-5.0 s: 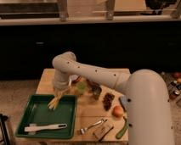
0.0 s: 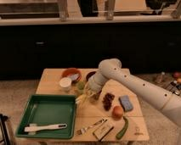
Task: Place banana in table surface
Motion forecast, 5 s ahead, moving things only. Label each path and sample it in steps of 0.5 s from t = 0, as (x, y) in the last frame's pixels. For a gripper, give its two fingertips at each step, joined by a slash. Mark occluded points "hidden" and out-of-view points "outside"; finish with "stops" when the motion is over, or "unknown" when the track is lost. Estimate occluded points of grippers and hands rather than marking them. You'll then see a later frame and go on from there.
pale yellow banana: (81, 99) (82, 99) (82, 100) (82, 101) (83, 101) (83, 102) (83, 102) (84, 103) (84, 104) (85, 104) (86, 106)
robot's right gripper: (86, 96)/(85, 95) (86, 98)/(85, 96) (87, 99)/(86, 97) (87, 100)/(86, 98) (87, 100)/(86, 99) (88, 101)/(87, 99) (89, 102)/(88, 99) (90, 102)/(88, 99) (90, 103)/(88, 99) (91, 104)/(88, 99) (91, 103)/(90, 102)

